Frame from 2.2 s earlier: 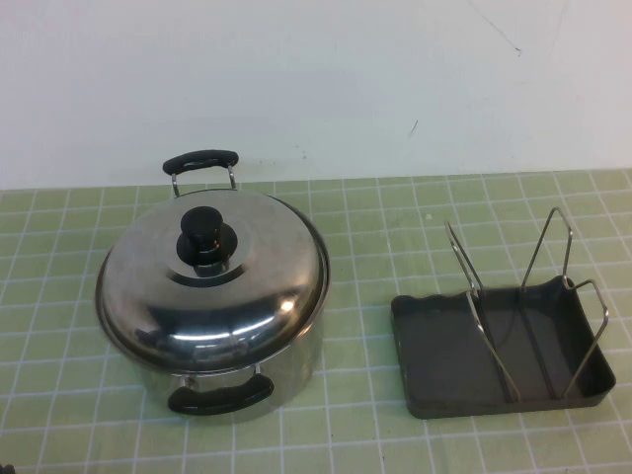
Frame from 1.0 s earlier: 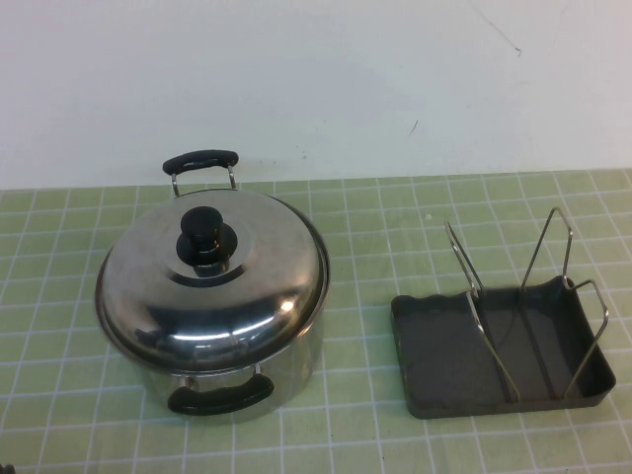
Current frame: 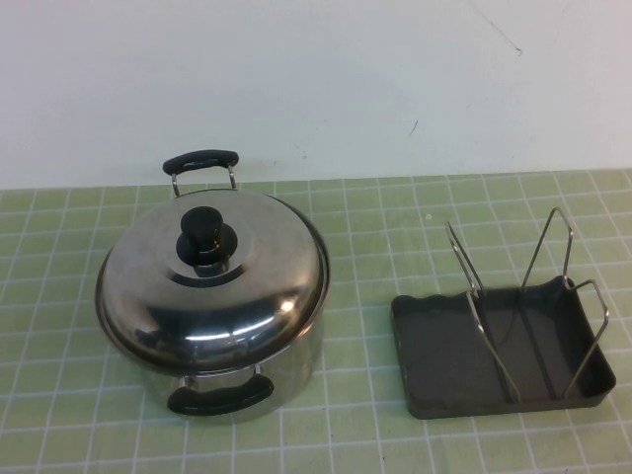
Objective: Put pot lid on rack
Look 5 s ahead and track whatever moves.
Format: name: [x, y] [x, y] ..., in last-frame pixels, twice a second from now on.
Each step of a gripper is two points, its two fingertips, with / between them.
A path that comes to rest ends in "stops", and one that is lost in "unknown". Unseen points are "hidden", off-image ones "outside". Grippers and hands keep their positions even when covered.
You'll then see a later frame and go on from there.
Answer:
steel pot lid with black knob: [212, 279] [212, 279] [213, 279] [216, 276] [213, 268] [227, 220] [290, 211] [363, 215] [424, 239] [460, 208] [498, 191]
robot's left gripper: outside [112, 169]/[180, 191] [199, 196]/[247, 211] [205, 197]/[235, 204] [204, 190]/[234, 196] [160, 103]/[192, 106] [231, 104]/[253, 105] [323, 81]/[344, 91] [377, 102]/[398, 117] [379, 128]/[401, 141] [365, 133]/[406, 152]
robot's right gripper: outside outside outside outside outside outside outside [629, 320]/[624, 335] [524, 209]/[519, 241] [497, 163]/[497, 169] [501, 119]/[502, 120]

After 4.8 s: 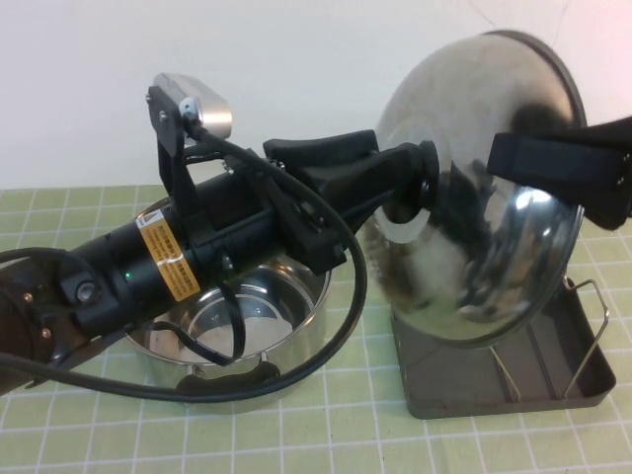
steel pot lid with black knob: [477, 189] [529, 196] [543, 218] [519, 257] [521, 274] [530, 277] stops
robot's left gripper: [375, 137]/[399, 149] [300, 128]/[330, 137] [249, 200]/[250, 201] [251, 224]/[251, 224] [212, 222]/[212, 222] [68, 276]/[68, 276] outside outside outside outside [34, 395]/[34, 395]
robot's right gripper: [495, 151]/[495, 153] [507, 159]/[510, 159] [517, 224]/[521, 223] [488, 253]/[496, 250] [515, 246]/[533, 234] outside outside outside outside outside outside

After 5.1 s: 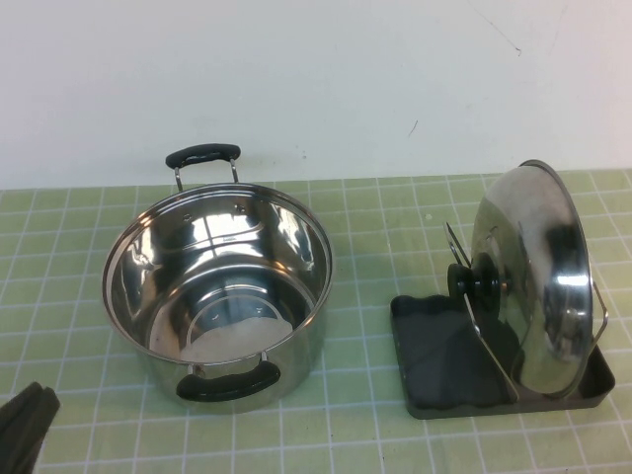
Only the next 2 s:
robot's left gripper: [42, 399]/[42, 399] [67, 414]/[67, 414] outside outside outside

